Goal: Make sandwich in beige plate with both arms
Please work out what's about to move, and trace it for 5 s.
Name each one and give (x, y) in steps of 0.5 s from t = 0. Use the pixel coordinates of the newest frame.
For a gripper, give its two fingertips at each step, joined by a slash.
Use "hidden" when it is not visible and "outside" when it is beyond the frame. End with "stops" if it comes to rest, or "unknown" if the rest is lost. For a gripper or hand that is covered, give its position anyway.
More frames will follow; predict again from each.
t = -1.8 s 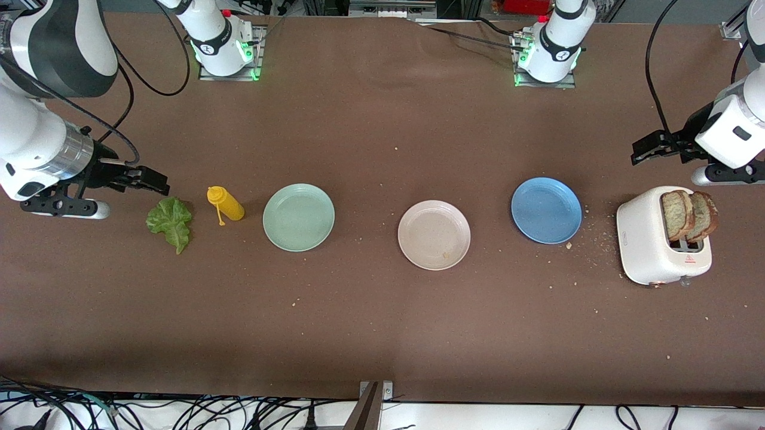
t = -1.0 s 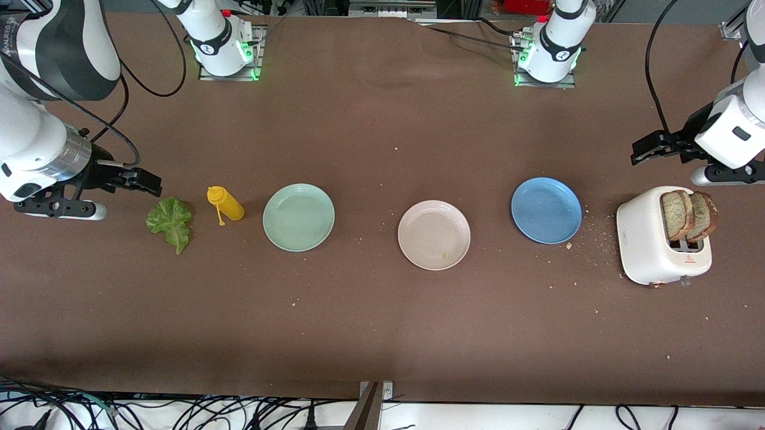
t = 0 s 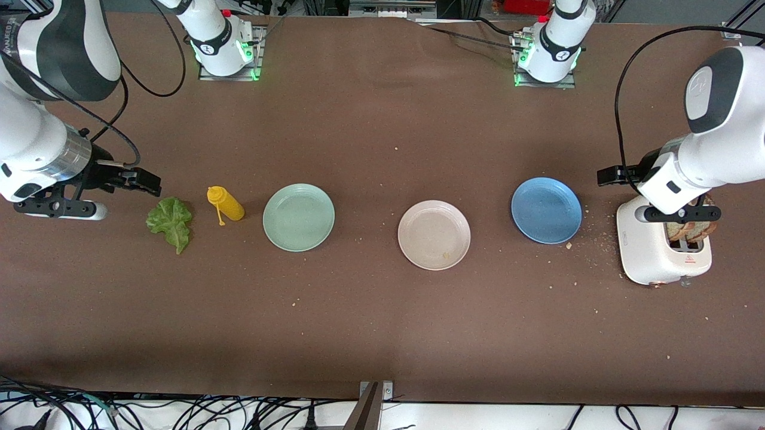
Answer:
slice of bread: (675, 217) (675, 217) (675, 217) (675, 217) (675, 217) (675, 217) (677, 217) (677, 212) (618, 217) (500, 237) (436, 250)
robot's left gripper: (601, 181)/(642, 180) (658, 180)/(696, 188) (660, 185)/(696, 192) (667, 194)/(700, 199) (663, 202)/(692, 206) (672, 206)/(678, 207) (677, 206)/(681, 207) (704, 192)/(707, 193) (638, 196)/(640, 198) (511, 222)/(513, 222) (445, 241)/(447, 241)
robot's right gripper: (114, 189)/(156, 192) (114, 189)/(156, 192) (115, 189)/(157, 192) (116, 190)/(158, 193) (115, 189)/(156, 193) (101, 188)/(142, 194) (97, 188)/(139, 194) (91, 182)/(133, 190) (57, 189)/(100, 200) (75, 229)/(117, 238) (76, 227)/(118, 237)

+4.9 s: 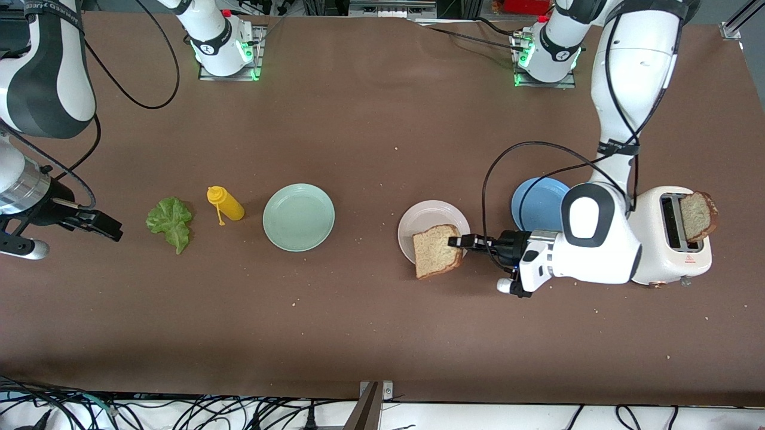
robot's left gripper: (449, 241)/(451, 241) (444, 239)/(445, 240) (435, 232)/(439, 233) (436, 231)/(453, 234) (461, 231)/(480, 235) (496, 231)/(519, 237) (569, 209)/(598, 217) (617, 194)/(656, 203) (630, 193)/(670, 202) stops
robot's right gripper: (76, 227)/(117, 237) (82, 227)/(123, 236) (99, 220)/(136, 229) (111, 208)/(148, 215) (114, 207)/(151, 212) (118, 207)/(156, 208) (120, 202)/(158, 192) (140, 198)/(171, 177) (157, 210)/(177, 182) (177, 216)/(192, 187) (196, 219)/(208, 190)

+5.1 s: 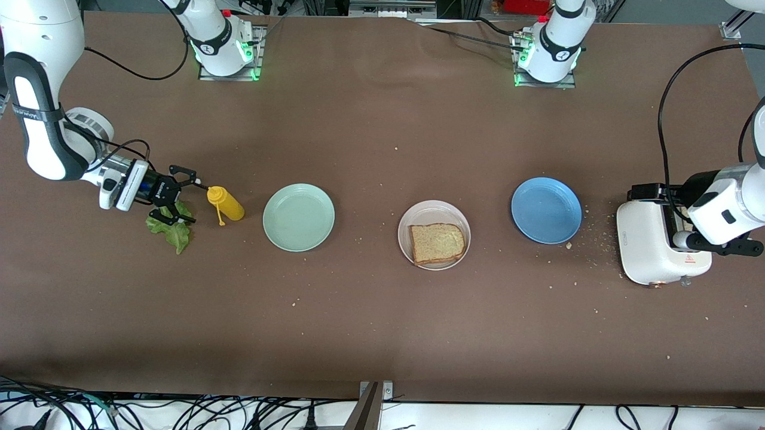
yellow mustard bottle: (226, 204) (227, 204) (228, 204) (227, 211) (216, 231) (217, 250) (247, 243) (276, 237) (306, 229) (338, 203) (365, 190)
robot's right gripper: (197, 220)/(209, 190) (216, 220)/(227, 191) (223, 223)/(234, 193) (234, 220)/(240, 203) (222, 238)/(227, 229) (222, 258)/(224, 255) (248, 264)/(250, 261) (268, 258)/(270, 255) (304, 232)/(306, 229) (330, 205)/(331, 203) (360, 194)/(361, 192)

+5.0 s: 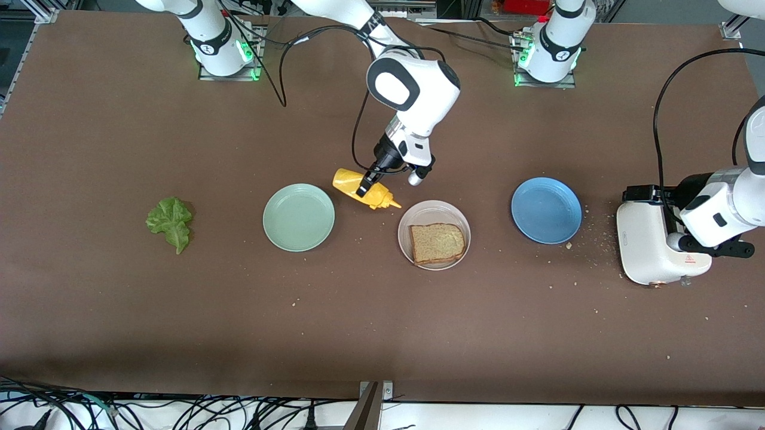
yellow mustard bottle: (365, 190) (376, 195) (377, 202) (361, 215) (312, 230) (255, 243) (206, 255) (187, 255) (187, 246) (207, 227) (218, 210)
robot's right gripper: (359, 194)/(360, 193) (371, 200)/(372, 199) (374, 206)/(376, 205) (358, 222)/(360, 220) (306, 235)/(308, 232) (244, 241)/(247, 238) (193, 249)/(196, 247) (189, 250)/(192, 248) (197, 248)/(199, 245) (216, 229)/(217, 226) (226, 212)/(227, 209)

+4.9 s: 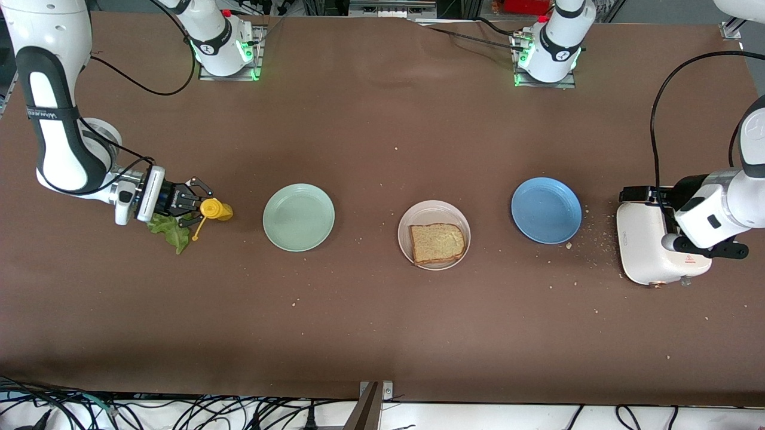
robot's right gripper: (225, 212)/(226, 209) (234, 210)/(235, 207) (230, 218)/(234, 205) (215, 228)/(225, 198) (179, 222)/(190, 194) (111, 232)/(127, 202) (68, 219)/(99, 197) (101, 219)/(136, 213) (150, 224)/(181, 217) (153, 227)/(181, 217) (165, 226)/(174, 222)

